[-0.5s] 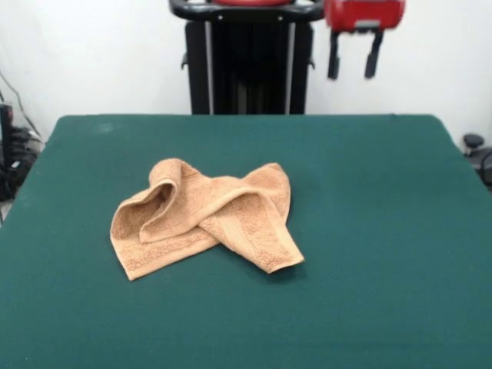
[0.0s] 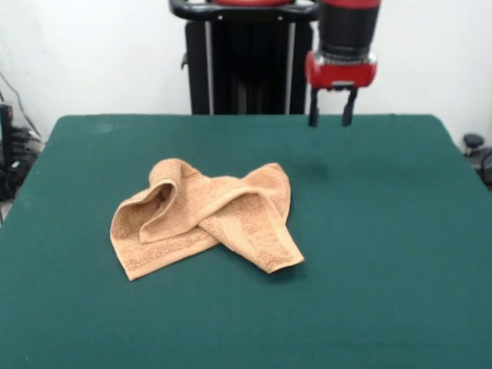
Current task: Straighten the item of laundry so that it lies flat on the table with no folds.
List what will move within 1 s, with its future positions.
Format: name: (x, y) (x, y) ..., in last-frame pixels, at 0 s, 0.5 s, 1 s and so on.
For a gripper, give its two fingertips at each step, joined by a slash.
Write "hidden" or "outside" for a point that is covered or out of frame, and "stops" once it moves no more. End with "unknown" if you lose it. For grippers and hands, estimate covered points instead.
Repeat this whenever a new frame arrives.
gripper: (343, 125)/(319, 125) (331, 144)/(309, 145) (328, 144)/(306, 144)

